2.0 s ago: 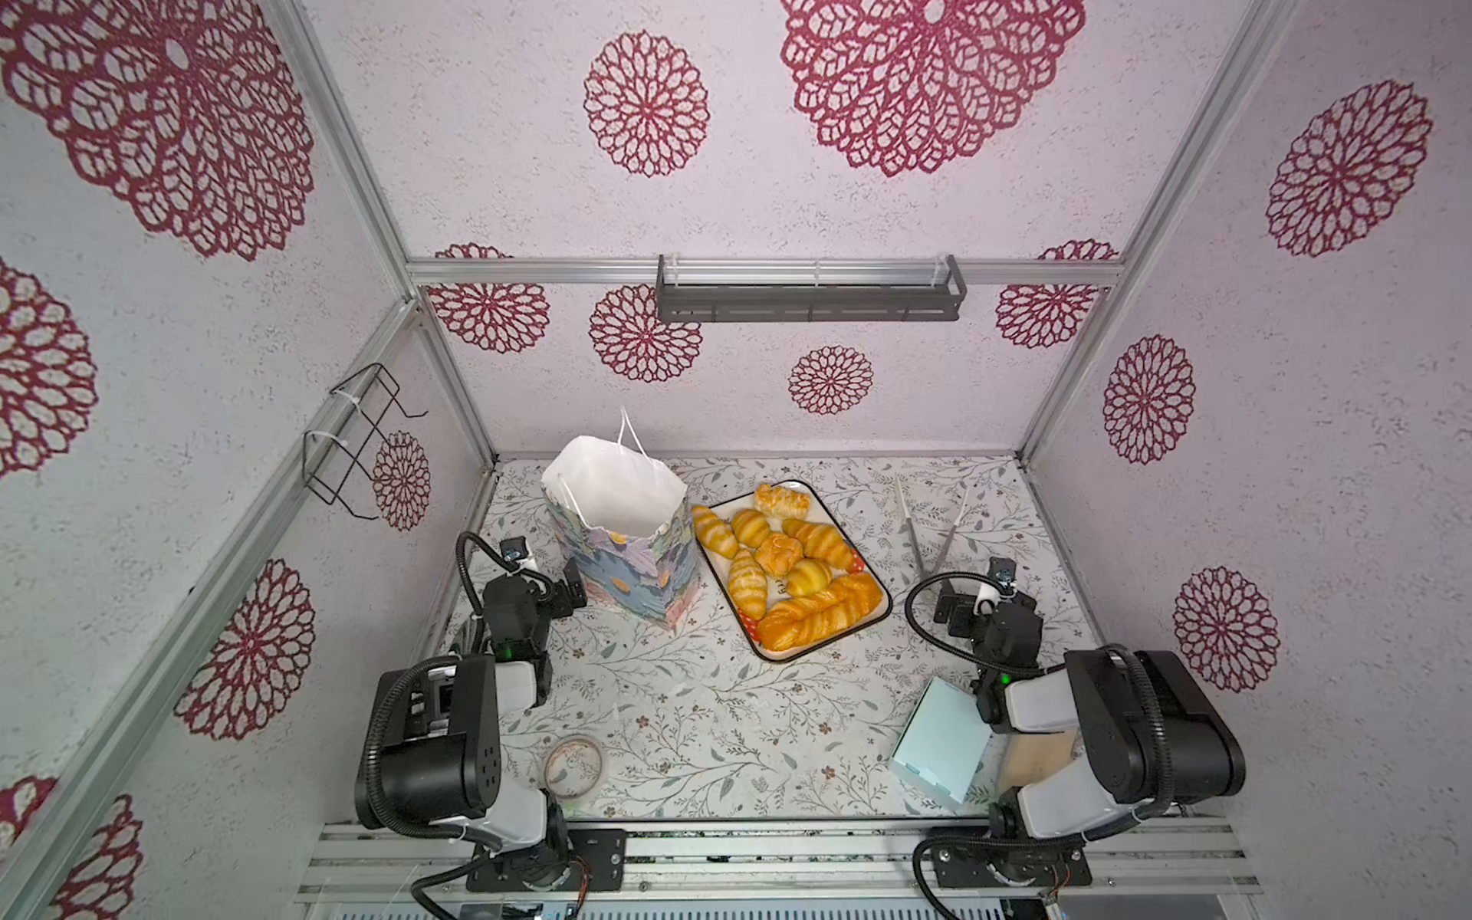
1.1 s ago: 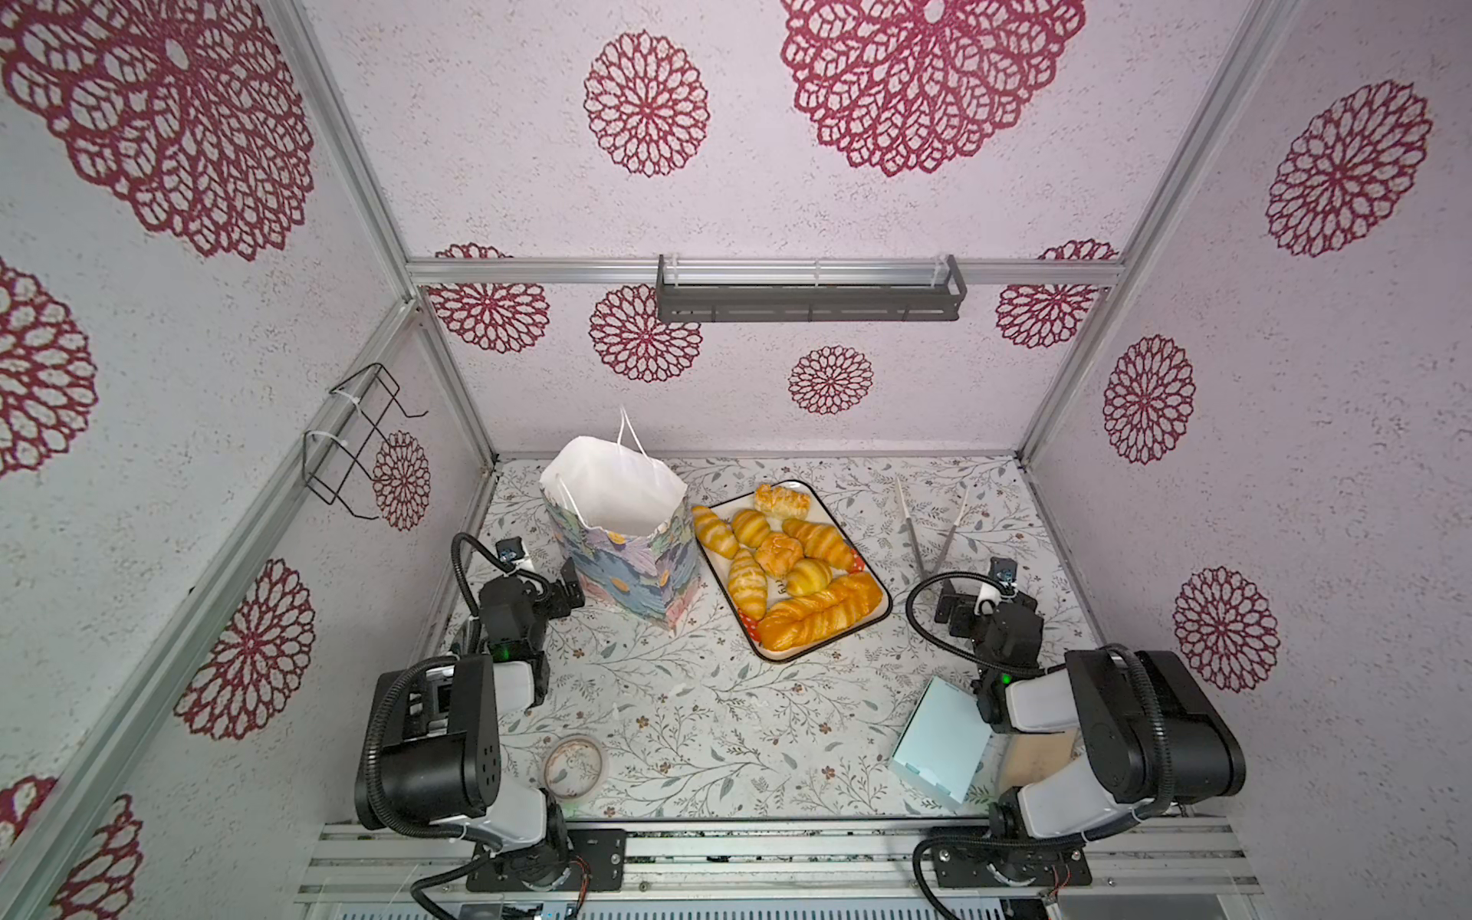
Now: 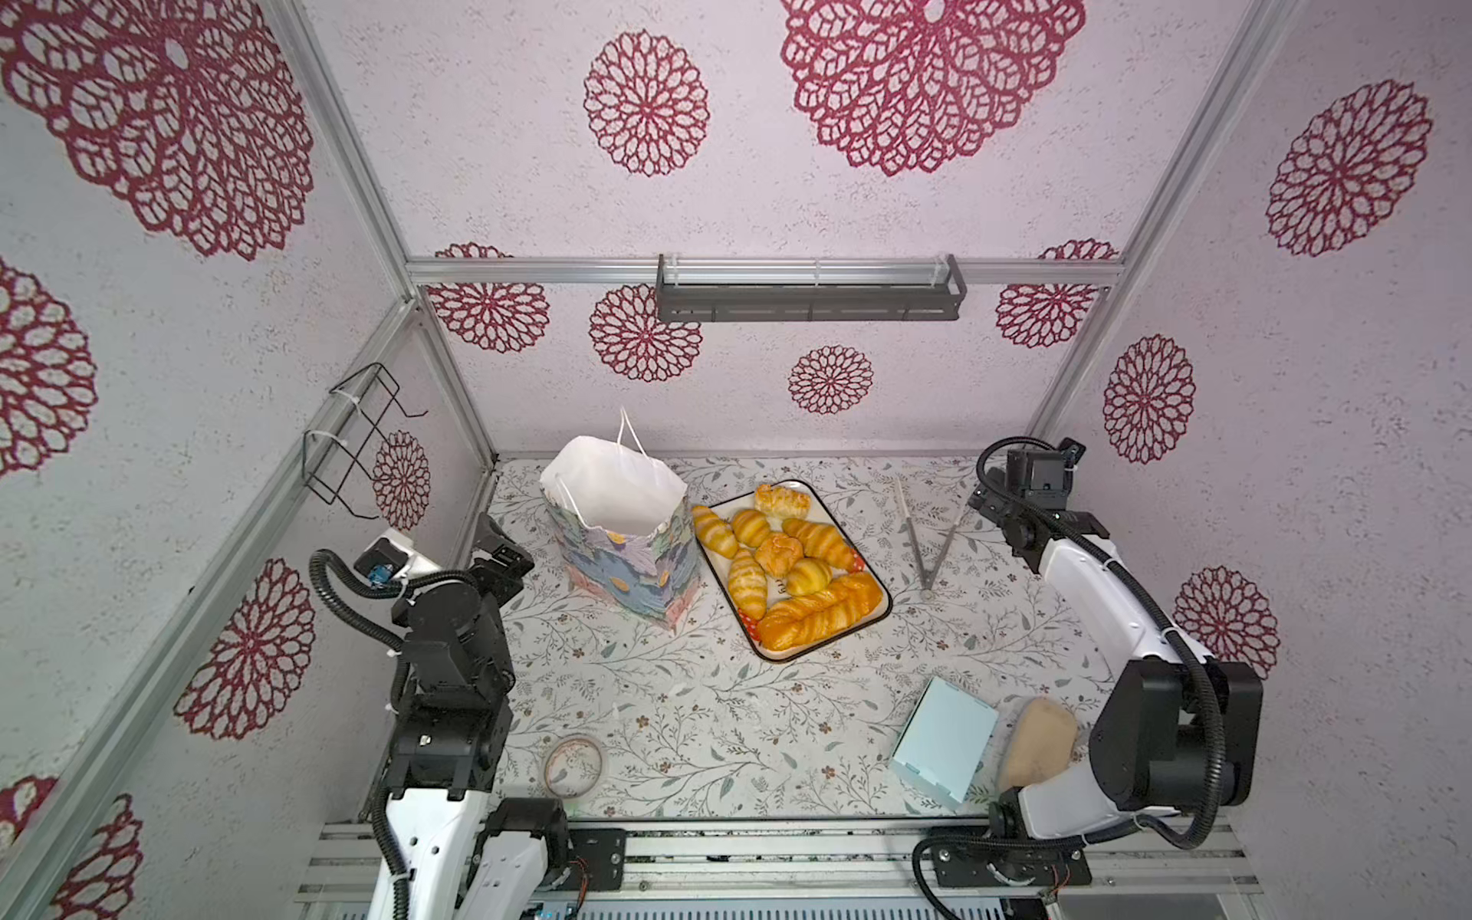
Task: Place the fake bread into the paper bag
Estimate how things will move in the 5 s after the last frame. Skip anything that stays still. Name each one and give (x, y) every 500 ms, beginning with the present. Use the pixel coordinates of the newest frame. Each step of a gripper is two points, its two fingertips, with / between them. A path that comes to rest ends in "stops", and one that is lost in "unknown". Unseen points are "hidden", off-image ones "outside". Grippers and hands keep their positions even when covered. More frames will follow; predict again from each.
robot's left gripper: (430, 568)/(487, 519) (507, 517)/(570, 490) (562, 519)/(596, 508) (565, 511)/(573, 509) (551, 510)/(560, 508) stops
robot's right gripper: (996, 489)/(1051, 522) (955, 524)/(1011, 546) (940, 532)/(996, 551) (927, 549)/(982, 564) (912, 543)/(964, 554) (905, 543)/(956, 552) (905, 545)/(952, 553) (909, 544)/(949, 552) (917, 550)/(950, 557) stops

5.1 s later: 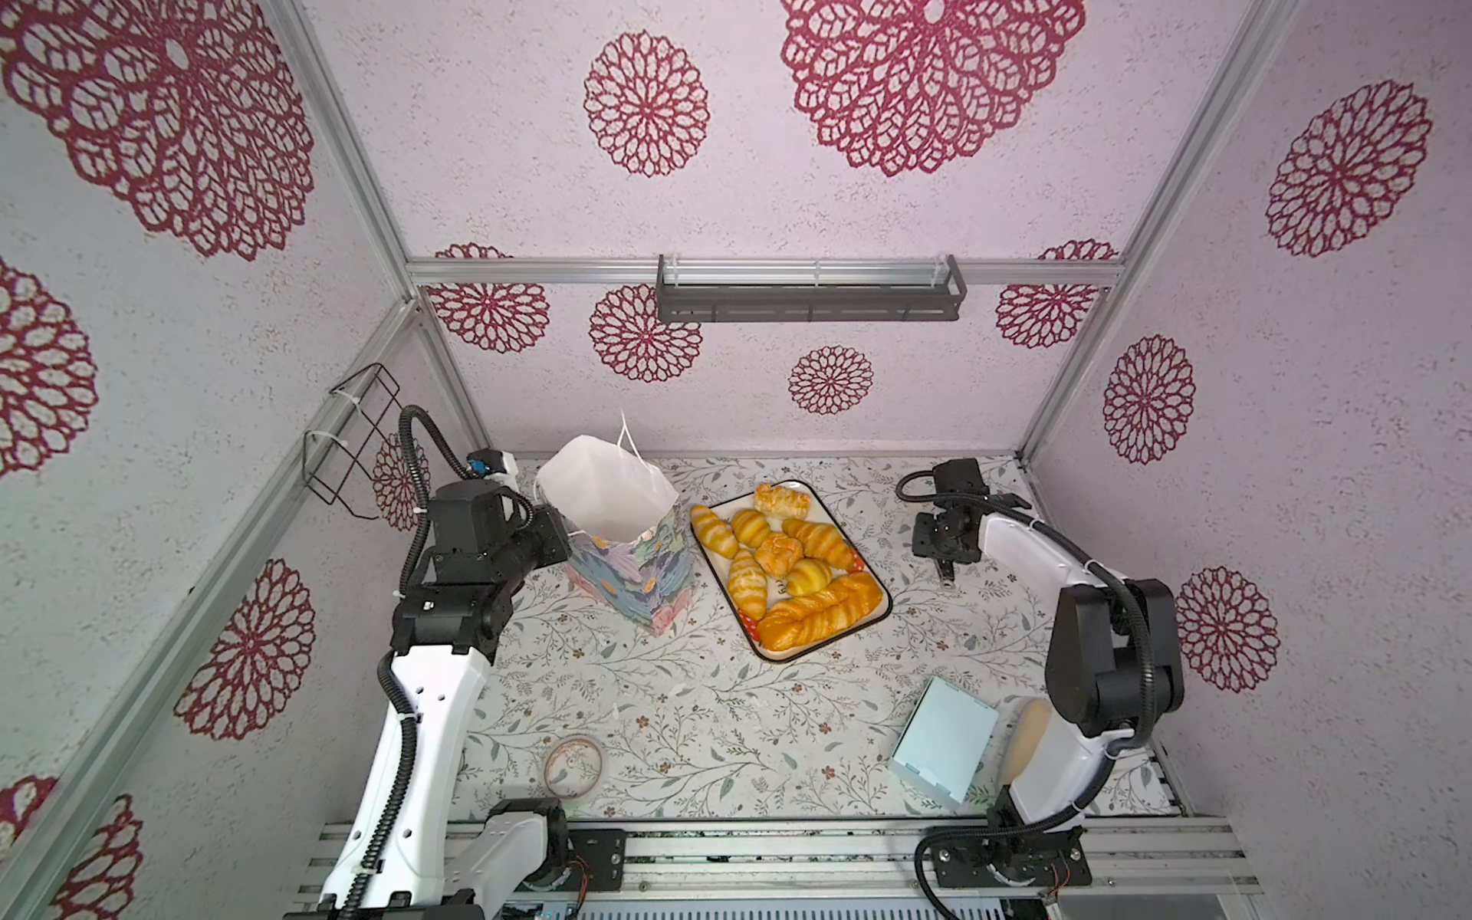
tongs with white slotted tips: (943, 524) (914, 537) (880, 563) (862, 580) (849, 587) (837, 589) (838, 580) (842, 568) (846, 557) (823, 524) (789, 516)
small round yellow bun: (807, 577) (807, 577) (807, 577) (807, 577) (807, 577) (807, 572) (810, 559) (813, 545) (817, 531) (784, 483) (734, 468)
robot's right gripper: (921, 545)/(946, 549) (903, 546)/(931, 549) (872, 582)/(901, 582) (847, 603)/(882, 601) (835, 613)/(873, 611) (822, 613)/(860, 610) (826, 616)/(854, 613) (834, 607)/(861, 603) (832, 578)/(859, 574) (810, 537)/(837, 534) (767, 531)/(793, 524)

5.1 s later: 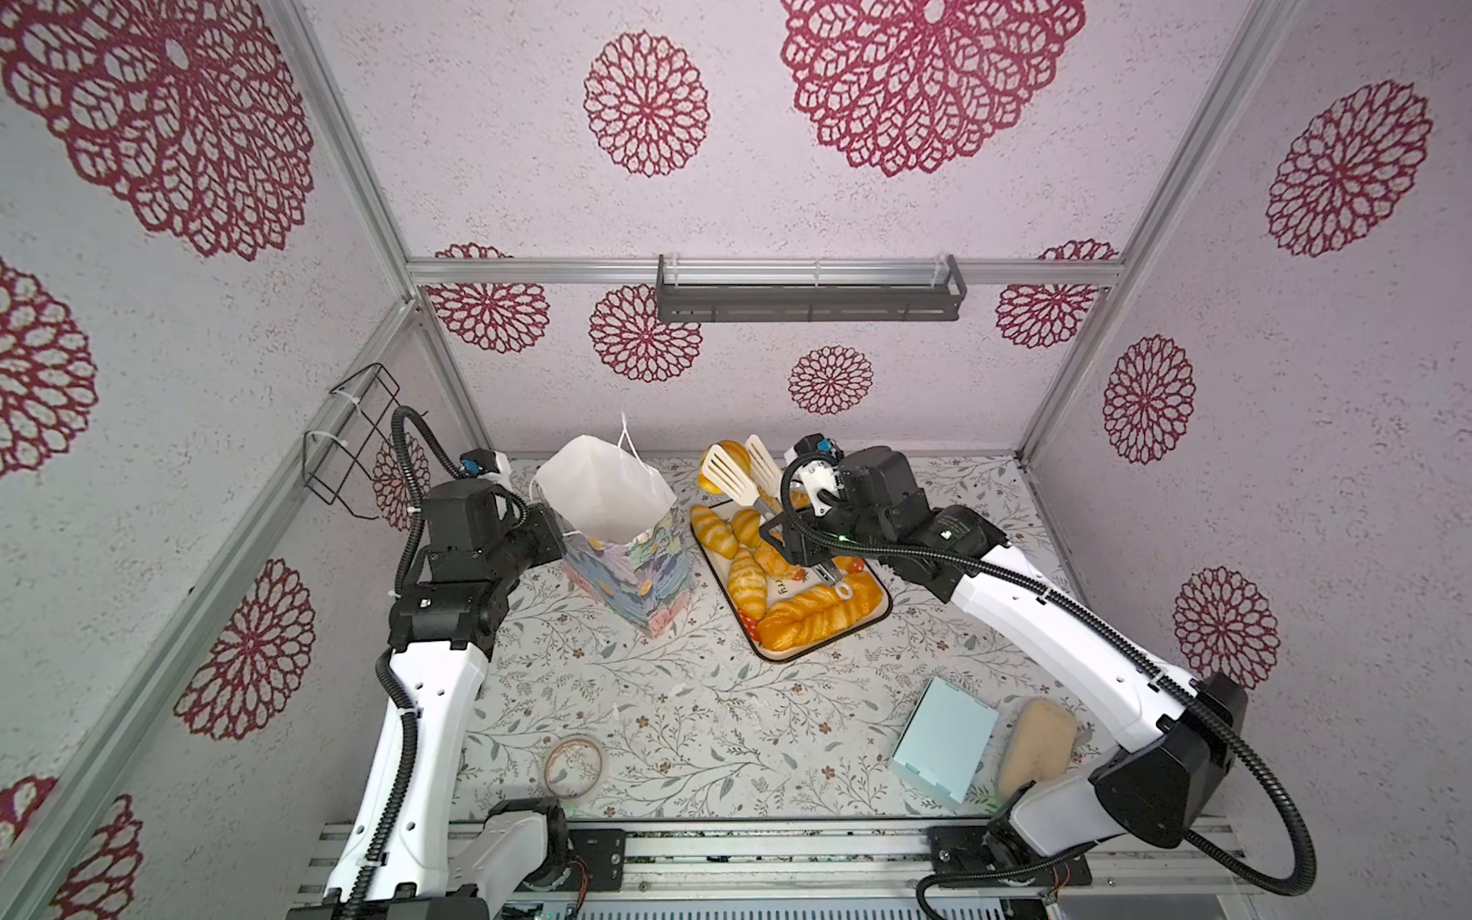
tongs with white slotted tips: (784, 515) (734, 514) (701, 521) (690, 532) (690, 536) (726, 512) (752, 517) (769, 546) (786, 575) (794, 594) (790, 599)
small round yellow bun: (727, 467) (674, 475) (641, 485) (630, 495) hidden hidden hidden hidden hidden hidden hidden
robot's right gripper: (761, 533)/(787, 524) (721, 532)/(745, 518) (687, 548)/(712, 532) (679, 556)/(705, 539) (677, 558)/(707, 538) (697, 539)/(728, 518) (755, 524)/(790, 510) (779, 557)/(813, 548) (779, 594)/(812, 587) (781, 617)/(814, 610) (776, 625)/(807, 619)

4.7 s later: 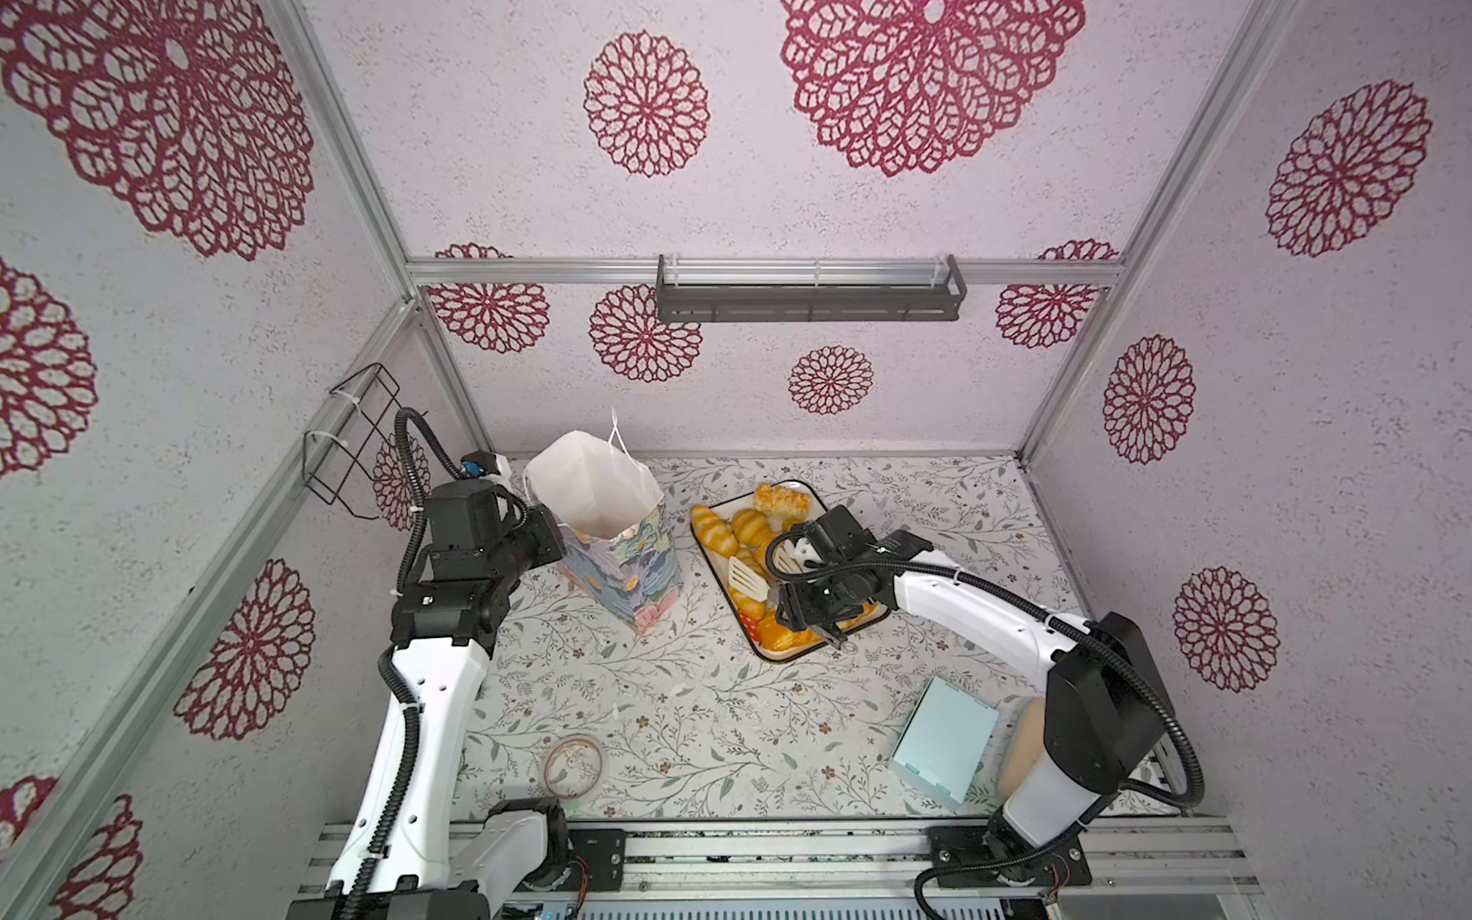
tongs with white slotted tips: (794, 598) (788, 599) (785, 600) (786, 599) (787, 597) (787, 593) (790, 583) (790, 560) (781, 539) (761, 525) (727, 513)
striped oblong bread roll: (747, 584) (747, 584) (748, 584) (749, 583) (749, 580) (748, 573) (751, 560) (744, 527) (727, 498) (700, 477) (662, 467)
robot's right gripper: (779, 619)/(811, 613) (775, 626)/(807, 620) (769, 625)/(801, 619) (768, 624)/(797, 618) (773, 623)/(796, 618) (775, 618)/(796, 614) (781, 604)/(802, 600) (779, 579)/(800, 575) (769, 561)/(788, 557) (751, 547)/(769, 541) (707, 533)/(724, 525)

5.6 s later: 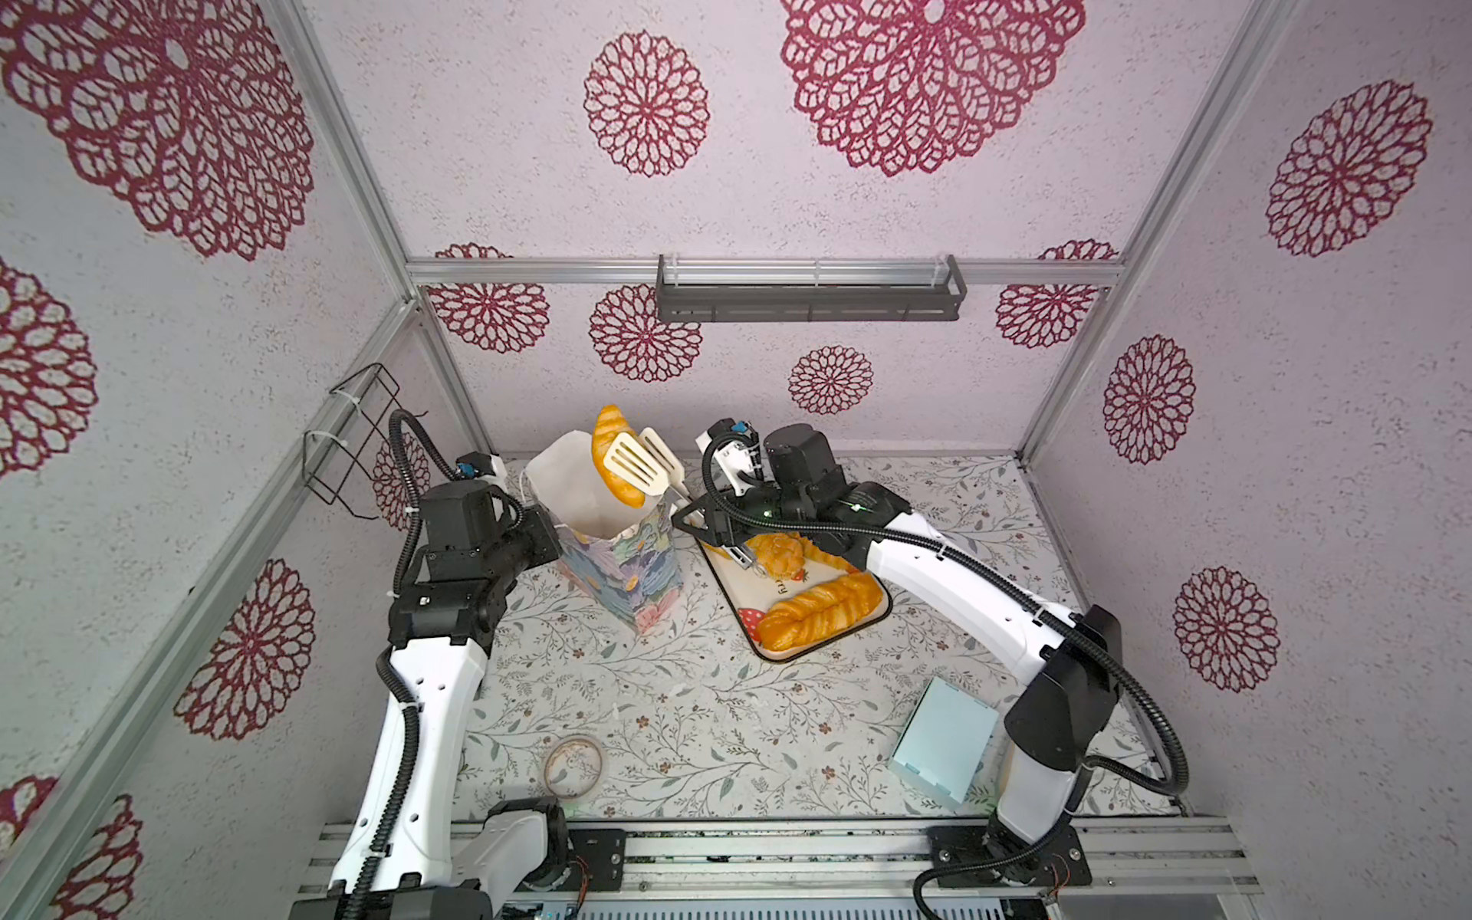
tongs with white slotted tips: (685, 499) (671, 499) (671, 509) (679, 506) (690, 501) (724, 501) (780, 507) (819, 525) (826, 550) (828, 562) (828, 575)
robot's right gripper: (673, 521)/(689, 515) (657, 521)/(673, 515) (658, 534)/(678, 527) (663, 538)/(685, 530) (673, 528)/(695, 518) (703, 527)/(728, 517) (775, 510)/(802, 505) (795, 542)/(824, 540) (809, 571)/(839, 572) (809, 585)/(838, 586) (808, 597)/(837, 600)

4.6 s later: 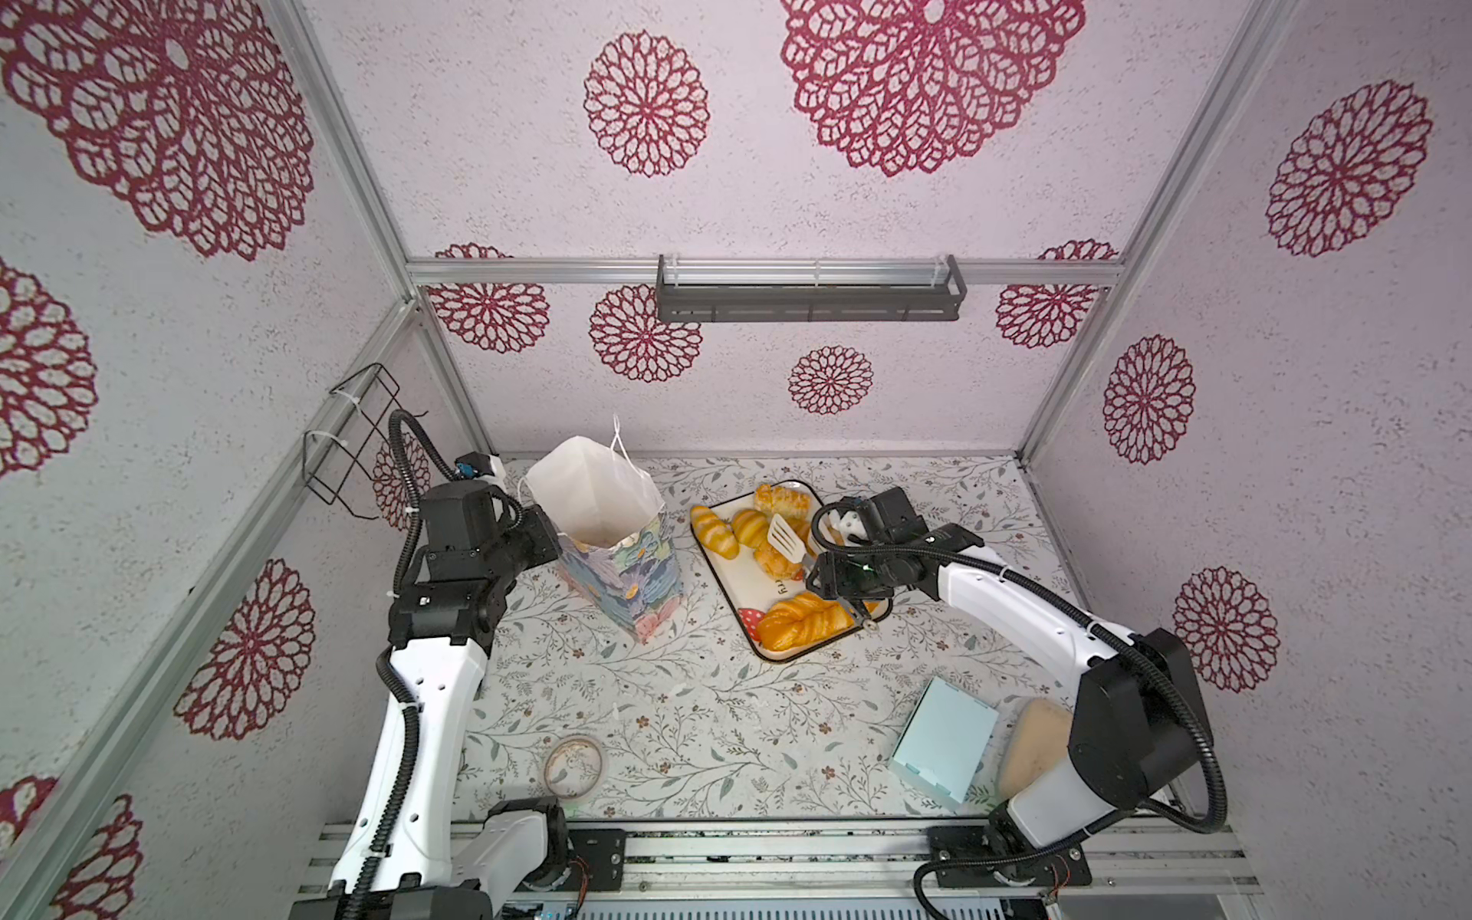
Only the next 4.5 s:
tongs with white slotted tips: (828, 563) (828, 577) (828, 577) (825, 574) (825, 569) (828, 563) (831, 557) (822, 532) (793, 509) (766, 504)
knotted orange bun: (777, 552) (777, 552) (777, 552) (777, 552) (778, 549) (779, 543) (779, 538) (765, 507) (728, 477) (692, 472)
robot's right gripper: (808, 585)/(838, 586) (809, 599)/(837, 602) (809, 599)/(836, 604) (804, 597)/(830, 604) (805, 590)/(825, 596) (810, 593)/(825, 597) (813, 583)/(828, 588) (804, 546)/(820, 550) (775, 523)/(791, 524) (749, 524)/(765, 523)

